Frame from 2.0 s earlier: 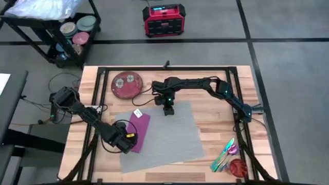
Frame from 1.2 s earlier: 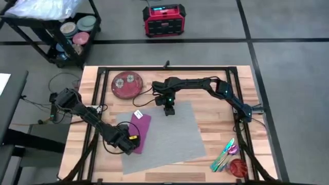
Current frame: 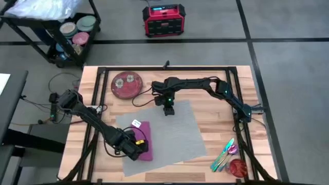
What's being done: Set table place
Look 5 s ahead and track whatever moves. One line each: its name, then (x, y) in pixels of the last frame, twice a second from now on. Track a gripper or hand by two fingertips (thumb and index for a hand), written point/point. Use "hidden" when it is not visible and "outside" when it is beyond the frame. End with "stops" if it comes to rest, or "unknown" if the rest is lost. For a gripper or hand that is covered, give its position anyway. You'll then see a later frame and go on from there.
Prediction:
gray placemat: (159, 137) (159, 137) (159, 137) (160, 137) (160, 136) (162, 133) (168, 129) (172, 129) (172, 131) stops
purple folded napkin: (141, 141) (142, 142) (143, 143) (144, 143) (144, 143) (146, 139) (151, 132) (154, 131) (154, 133) stops
left gripper: (141, 153)/(143, 150) (142, 153)/(144, 151) (143, 154)/(145, 151) (143, 152)/(145, 149) (143, 150)/(145, 147) (143, 147)/(145, 144) (142, 145)/(144, 143) (143, 143)/(145, 141) (149, 138)/(151, 136) (157, 132)/(158, 130) (155, 133)/(157, 131)
right gripper: (166, 115)/(173, 115) (167, 115)/(173, 114) (167, 115)/(174, 114) (167, 114)/(174, 113) (167, 112)/(174, 113) (168, 109)/(174, 110) (173, 105)/(179, 106) (179, 108)/(185, 109) (181, 111)/(187, 112) stops

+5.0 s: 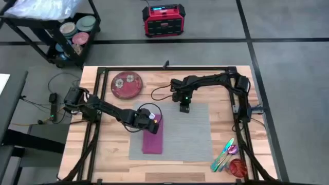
gray placemat: (171, 132) (170, 131) (170, 131) (169, 131) (168, 130) (169, 131) (169, 131) (169, 131) (169, 131) (167, 131) (163, 132)
purple folded napkin: (153, 134) (151, 135) (145, 138) (143, 137) (142, 134) (143, 133) (143, 133) (143, 133) (143, 133) (141, 135) (138, 137)
left gripper: (155, 133)/(157, 131) (153, 133)/(154, 131) (148, 137)/(149, 135) (147, 134)/(148, 132) (150, 127)/(151, 125) (135, 116)/(136, 114) (136, 112)/(137, 109) (135, 118)/(137, 115) (135, 124)/(137, 121) (132, 130)/(134, 127) (131, 130)/(133, 128)
right gripper: (181, 112)/(188, 113) (180, 110)/(187, 112) (180, 110)/(187, 111) (180, 110)/(187, 111) (181, 109)/(188, 110) (179, 106)/(186, 108) (178, 104)/(185, 107) (181, 109)/(188, 112) (185, 115)/(191, 117) (181, 111)/(188, 113) (175, 109)/(182, 110)

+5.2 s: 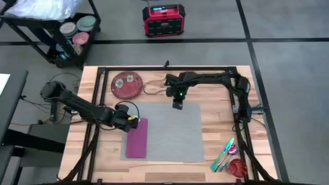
red floral plate: (127, 85) (127, 85) (127, 85) (127, 85) (127, 85) (127, 85) (129, 83) (134, 81) (138, 84) (148, 87) (153, 87)
left gripper: (132, 129)/(133, 127) (126, 102)/(126, 99) (124, 95)/(123, 91) (121, 87)/(120, 83) (118, 86)/(117, 80) (119, 86)/(118, 80) (121, 83)/(120, 79) (124, 81)/(123, 78) (127, 83)/(127, 81) (135, 86)/(135, 84) (139, 86)/(139, 84)
right gripper: (174, 108)/(180, 109) (166, 85)/(179, 86) (156, 82)/(166, 83) (147, 80)/(153, 79) (147, 79)/(152, 79) (146, 76)/(150, 76) (145, 76)/(150, 77) (147, 79)/(151, 79) (153, 67)/(158, 68) (169, 60)/(173, 59) (174, 63)/(178, 62)
human hand: outside outside outside outside outside outside outside outside (172, 183)/(181, 176) (190, 175)/(198, 165) (195, 175)/(204, 165)

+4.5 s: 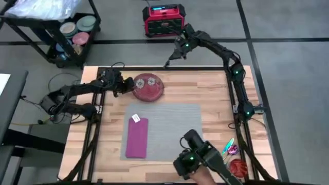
red floral plate: (148, 87) (153, 87) (158, 89) (162, 107) (163, 117) (166, 124) (170, 126) stops
left gripper: (135, 86)/(135, 84) (139, 86)/(139, 84) (143, 90)/(143, 88) (147, 104)/(147, 102) (149, 113)/(149, 111) (151, 120)/(151, 118) (154, 123)/(154, 121) (154, 120)/(153, 118) (154, 105)/(153, 103) (154, 99)/(153, 97) (154, 98)/(153, 96)
right gripper: (169, 60)/(173, 59) (174, 63)/(178, 62) (178, 63)/(182, 62) (183, 62)/(187, 61) (185, 61)/(188, 60) (185, 61)/(189, 60) (185, 61)/(189, 60) (185, 65)/(189, 63) (189, 85)/(192, 85) (201, 110)/(206, 119) (224, 130)/(230, 138)
human hand: (190, 175)/(198, 165) (195, 175)/(204, 165) (200, 174)/(209, 163) (205, 169)/(213, 160) (206, 168)/(215, 159) (207, 168)/(215, 158) (207, 168)/(215, 158) (207, 168)/(215, 159) outside outside outside

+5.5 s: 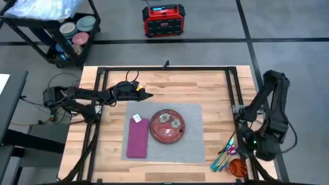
orange drinking glass: (238, 168) (237, 167) (236, 166) (235, 165) (226, 136) (200, 88) (188, 92) stops
right gripper: (234, 149)/(241, 157) (232, 150)/(238, 160) (230, 151)/(236, 163) (228, 153)/(234, 166) (223, 130)/(229, 140) (199, 85)/(203, 95) (186, 88)/(192, 95) (185, 88)/(191, 93) (193, 99)/(199, 105) (206, 118)/(213, 124) (218, 137)/(227, 143)

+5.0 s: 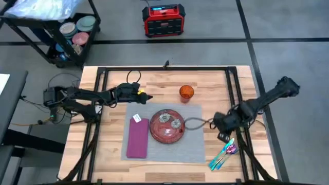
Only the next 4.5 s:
iridescent knife: (222, 153) (222, 153) (222, 153) (222, 153) (222, 152) (221, 152) (212, 147) (207, 146) (205, 146) (204, 145)
left gripper: (153, 98)/(153, 96) (154, 101)/(153, 100) (155, 106)/(154, 104) stops
right gripper: (218, 137)/(227, 143) (226, 154)/(234, 158) (222, 162)/(229, 166) (217, 161)/(224, 166) (217, 160)/(222, 164) (217, 158)/(220, 161) (209, 151)/(213, 153) (206, 148)/(209, 150) (209, 153)/(214, 155) (215, 159)/(221, 162)

